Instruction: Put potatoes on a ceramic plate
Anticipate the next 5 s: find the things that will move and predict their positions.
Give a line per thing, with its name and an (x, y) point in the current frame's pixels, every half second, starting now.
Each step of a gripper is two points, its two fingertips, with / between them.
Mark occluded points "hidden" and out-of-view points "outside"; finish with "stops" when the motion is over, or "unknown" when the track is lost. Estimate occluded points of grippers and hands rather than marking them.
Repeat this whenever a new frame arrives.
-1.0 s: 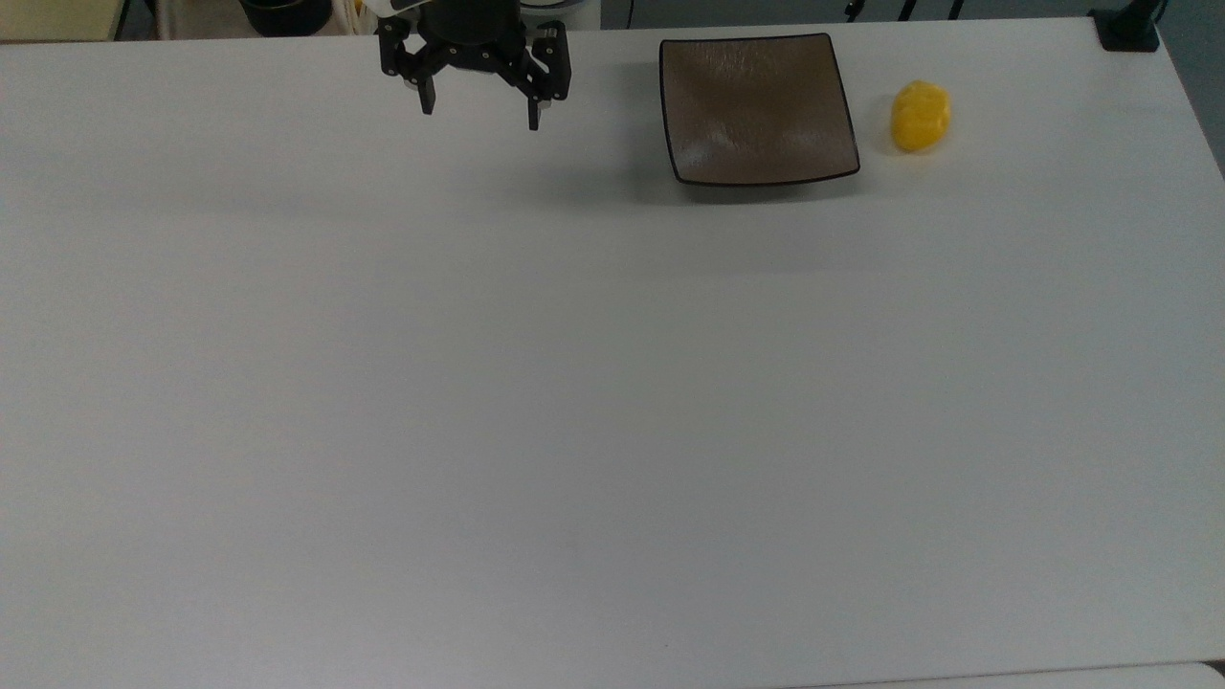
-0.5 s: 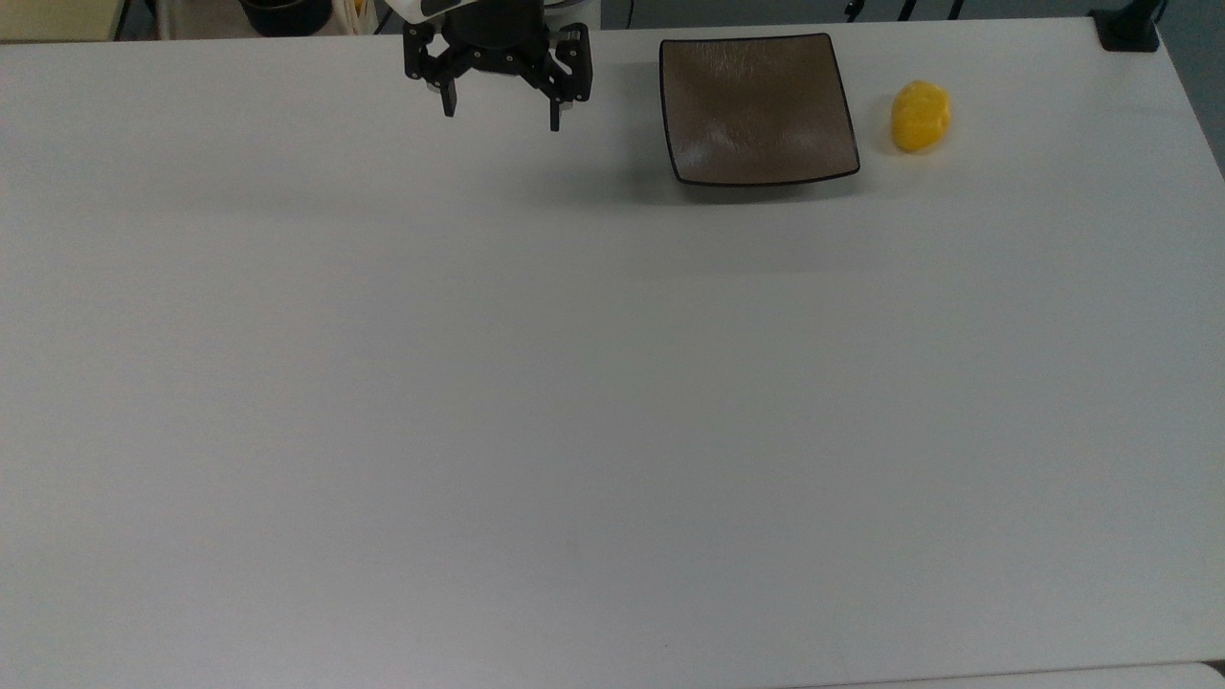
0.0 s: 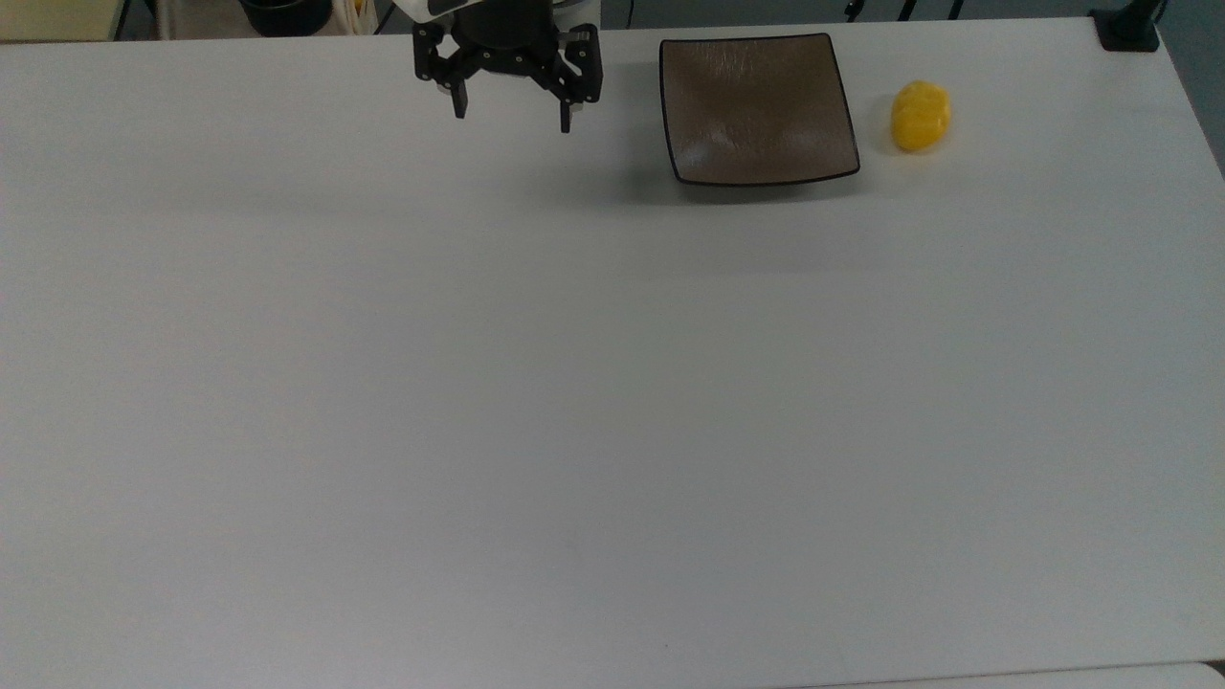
gripper: (465, 110)/(560, 123) (594, 106)/(690, 107) (722, 77)/(816, 71) (798, 65)/(892, 66) (840, 51)/(928, 59) (870, 62)/(953, 75) (891, 65)/(972, 76) (902, 88)/(979, 99) (892, 111)/(966, 124) (900, 121)/(951, 130) (905, 120)/(957, 127)

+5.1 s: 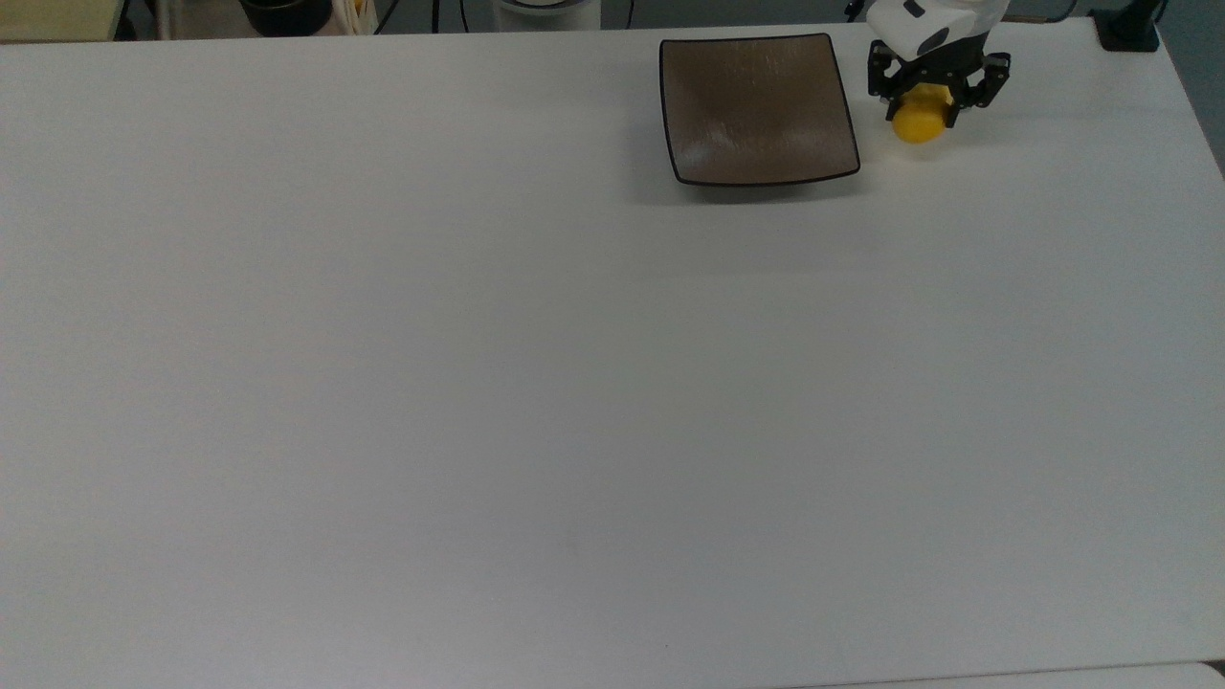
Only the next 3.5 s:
yellow potato: (923, 107) (866, 87) (798, 104) (764, 97) (760, 91) stops
gripper: (898, 116)/(951, 121) (837, 93)/(893, 95) (770, 114)/(829, 117) (743, 121)/(824, 127) (728, 96)/(809, 89) (619, 53)/(707, 41) (495, 52)/(591, 47) (471, 83)/(566, 83)

